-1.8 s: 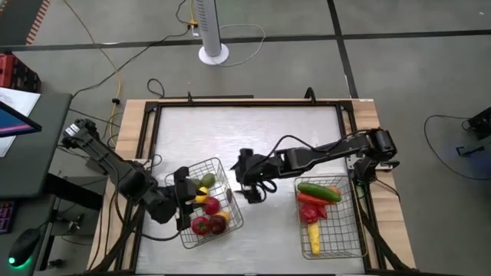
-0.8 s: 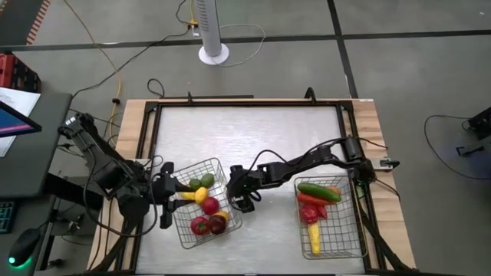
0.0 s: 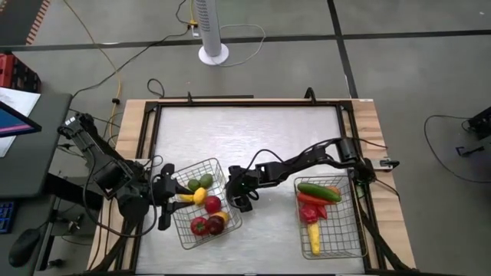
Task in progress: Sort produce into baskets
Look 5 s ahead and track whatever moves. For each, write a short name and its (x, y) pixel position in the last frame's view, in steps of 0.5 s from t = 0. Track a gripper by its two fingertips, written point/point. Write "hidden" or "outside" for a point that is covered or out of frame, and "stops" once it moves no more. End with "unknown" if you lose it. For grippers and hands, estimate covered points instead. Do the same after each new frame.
robot's right gripper: (229, 200)/(226, 187) (228, 195)/(226, 187) (233, 191)/(232, 189) (234, 188)/(233, 183) (243, 192)/(241, 180) (243, 195)/(241, 184) (243, 195)/(242, 188) (246, 190)/(246, 187) (272, 189)/(272, 186) (299, 195)/(299, 191) (316, 200)/(318, 191)

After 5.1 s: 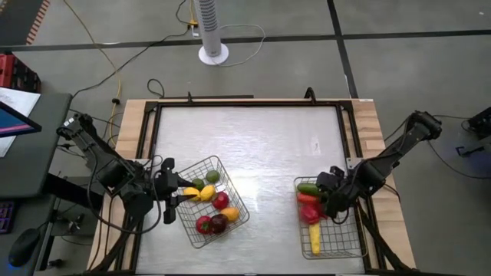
robot's left gripper: (196, 186)/(197, 194) (185, 167)/(187, 175) (175, 151)/(177, 157) (175, 151)/(176, 153) (178, 158)/(178, 158) (184, 154)/(184, 154) (187, 151)/(187, 151) (190, 157)/(190, 157) (189, 150)/(189, 150) stops
robot's right gripper: (315, 201)/(318, 190) (310, 184)/(313, 171) (312, 179)/(310, 165) (310, 172)/(308, 159) (313, 165)/(312, 152) (314, 157)/(314, 144) (312, 152)/(313, 139) (306, 152)/(308, 140) stops

